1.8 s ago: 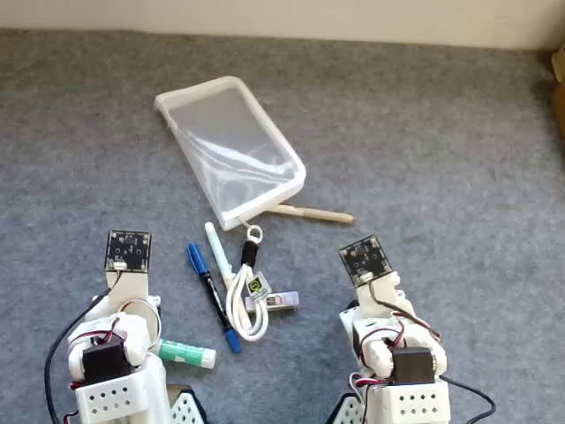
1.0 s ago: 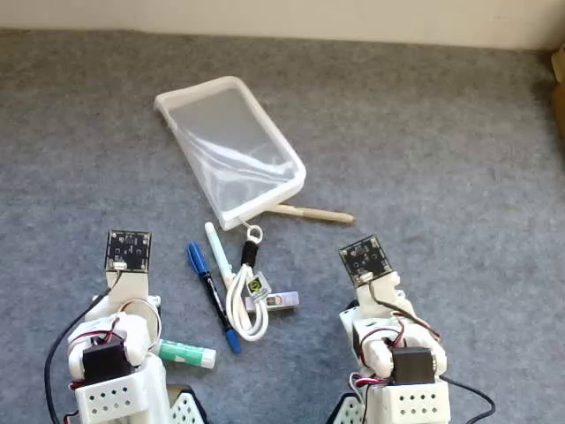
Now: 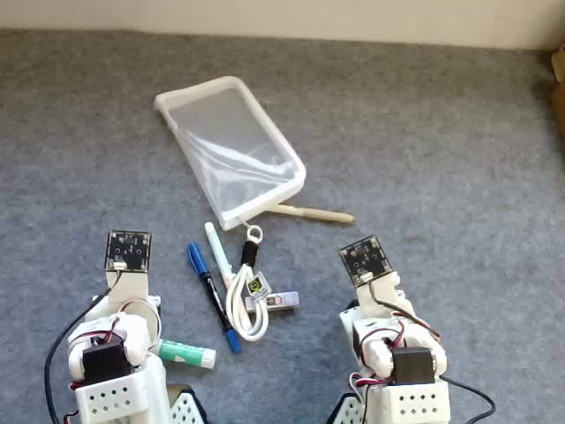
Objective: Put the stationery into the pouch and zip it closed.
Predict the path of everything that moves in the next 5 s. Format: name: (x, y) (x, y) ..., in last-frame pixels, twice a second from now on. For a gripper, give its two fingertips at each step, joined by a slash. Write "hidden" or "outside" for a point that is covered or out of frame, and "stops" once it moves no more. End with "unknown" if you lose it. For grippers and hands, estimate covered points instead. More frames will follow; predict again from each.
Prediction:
right gripper: (358, 301)/(367, 299) (358, 301)/(367, 299) (358, 301)/(367, 299) (358, 301)/(367, 299) (358, 301)/(367, 299) (358, 301)/(367, 299) (358, 301)/(367, 299) (363, 273)/(374, 270) (354, 242)/(367, 238) (315, 233)/(336, 226) (267, 246)/(291, 236)

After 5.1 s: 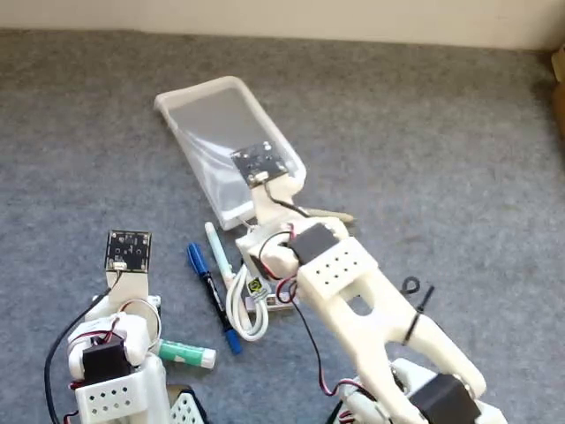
translucent zip pouch: (231, 150) (231, 150) (231, 150) (231, 150) (234, 151) (236, 152) (236, 156) (231, 163) stops
coiled white cord: (247, 294) (247, 294) (247, 294) (255, 291) (265, 291) (275, 291) (274, 288) (267, 290) stops
left gripper: (131, 304)/(139, 304) (131, 304)/(139, 304) (131, 304)/(139, 304) (131, 304)/(139, 304) (131, 304)/(139, 304) (131, 304)/(139, 304) (131, 304)/(139, 304) (131, 304)/(139, 304) (126, 296)/(138, 296) (129, 276)/(175, 272) (147, 261)/(215, 254)
right gripper: (257, 249)/(282, 238) (244, 254)/(268, 244) (243, 257)/(264, 249) (248, 256)/(259, 251) (251, 252)/(262, 247) (254, 248)/(265, 243) (248, 240)/(259, 234) (235, 242)/(245, 236) stops

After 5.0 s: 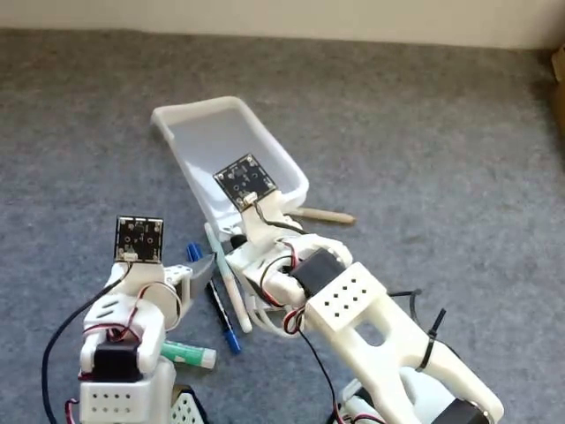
translucent zip pouch: (230, 163) (227, 165) (224, 168) (221, 171) (218, 174) (220, 175) (224, 173) (227, 174) (230, 185) (205, 197) (174, 208)
coiled white cord: (267, 290) (257, 295) (262, 292) (277, 284) (292, 275) (302, 274) (308, 280) (313, 288) (314, 303) (311, 289) (294, 273)
left gripper: (147, 261)/(215, 254) (147, 259)/(214, 245) (149, 254)/(205, 240) (152, 248)/(190, 237) (156, 241)/(175, 234) (155, 240)/(174, 232) (151, 243)/(183, 231) (150, 245)/(192, 231) (156, 246)/(200, 237) (142, 252)/(166, 246) (122, 257)/(131, 254)
right gripper: (233, 242)/(244, 236) (225, 250)/(235, 243) (230, 247)/(240, 240) (245, 238)/(254, 230) (260, 228)/(267, 220) (270, 228)/(278, 220) (278, 233)/(286, 227) (282, 240)/(292, 235) (276, 254)/(286, 247) (268, 253)/(279, 246) (272, 255)/(296, 240)

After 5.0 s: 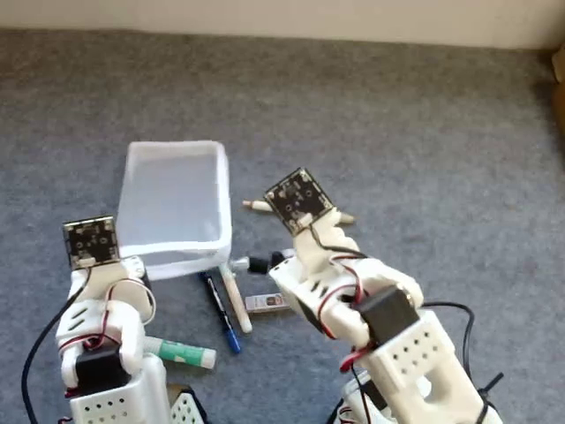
translucent zip pouch: (174, 208) (158, 207) (152, 207) (152, 207) (152, 207) (152, 207) (152, 207) (152, 207) (152, 207) (142, 212) (154, 218)
beige pen: (299, 212) (299, 212) hidden hidden hidden (294, 226) (290, 235) (286, 238) (281, 231) stops
coiled white cord: (294, 273) (276, 274) (268, 275) (268, 275) (268, 275) (268, 275) (268, 275) (268, 275) (264, 275) (259, 270) (257, 272)
left gripper: (122, 257)/(131, 254) (112, 259)/(120, 256) (108, 260)/(116, 256) (108, 260)/(116, 256) (108, 260)/(116, 256) (108, 260)/(116, 256) (108, 260)/(116, 256) (108, 260)/(116, 256) (108, 260)/(116, 256) (99, 261)/(108, 257) (105, 262)/(114, 258)
right gripper: (272, 255)/(296, 240) (266, 251)/(299, 230) (263, 240)/(301, 216) (263, 231)/(302, 208) (271, 227)/(301, 208) (276, 222)/(291, 212) (271, 223)/(280, 217) (267, 216)/(276, 211) (262, 208)/(273, 203) (264, 206)/(274, 201) (267, 203)/(277, 198)

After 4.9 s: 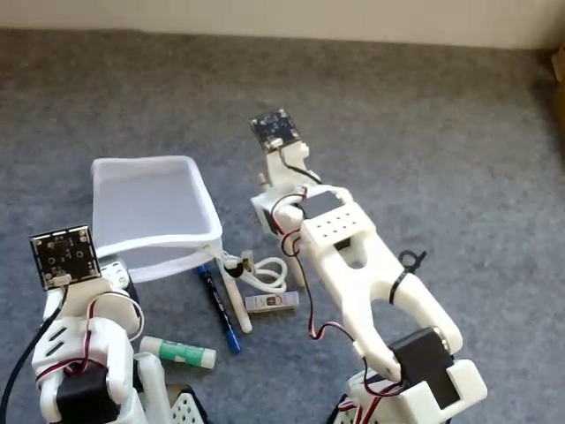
translucent zip pouch: (154, 217) (154, 220) (154, 217) (154, 213) (154, 211) (154, 211) (154, 210) (153, 208) stops
beige pen: (283, 231) (284, 230) (284, 228) (284, 227) (288, 211) (264, 213) (230, 236) (213, 243) (217, 241) (212, 239) (196, 236)
left gripper: (105, 261)/(114, 258) (107, 262)/(116, 259) (107, 256)/(116, 253) (108, 249)/(117, 246) (108, 246)/(118, 244) (109, 246)/(119, 243) (109, 246)/(119, 243) (111, 245)/(120, 242) stops
right gripper: (267, 203)/(277, 198) (267, 202)/(278, 197) (267, 200)/(278, 195) (267, 197)/(277, 193) (269, 183)/(282, 178) (243, 189)/(260, 181) (208, 216)/(227, 205) (203, 230)/(219, 217) (217, 238)/(227, 224) (212, 238)/(222, 224) (192, 229)/(204, 216)

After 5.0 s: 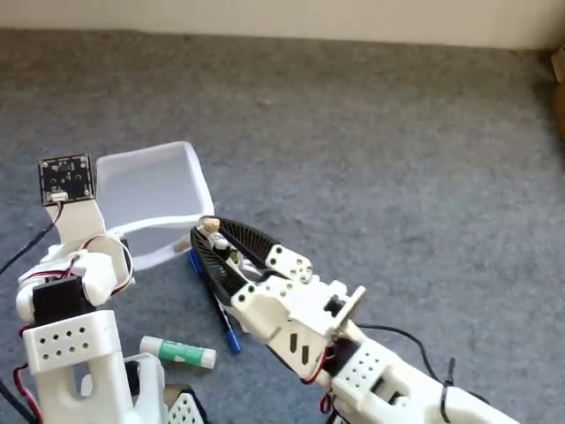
translucent zip pouch: (153, 204) (153, 204) (153, 204) (153, 204) (154, 204) (152, 204) (148, 205) (121, 203) (97, 204) (80, 207) (74, 208)
beige pen: (196, 236) (185, 228) (176, 227) (172, 235) (157, 236) (144, 232) (139, 231) (113, 231) (84, 234) (61, 237) (58, 238)
coiled white cord: (248, 269) (248, 269) (248, 269) (248, 269) (248, 269) (246, 269) (245, 269) (226, 264) (210, 258) (200, 254) (196, 251)
left gripper: (112, 241)/(122, 238) (112, 241)/(122, 238) (113, 241)/(123, 238) (115, 242)/(125, 239) (116, 242)/(126, 239) (111, 242)/(121, 239) (105, 241)/(115, 238) (81, 244)/(90, 240) (61, 247)/(70, 242) (49, 249)/(58, 245) (47, 251)/(56, 246)
right gripper: (192, 229)/(204, 216) (179, 218)/(191, 206) (174, 221)/(184, 210) (168, 236)/(182, 218) (169, 249)/(188, 221) (195, 246)/(218, 220) (222, 243)/(246, 221) (224, 255)/(250, 232) (219, 269)/(243, 246) (210, 280)/(231, 258) (211, 282)/(231, 261)

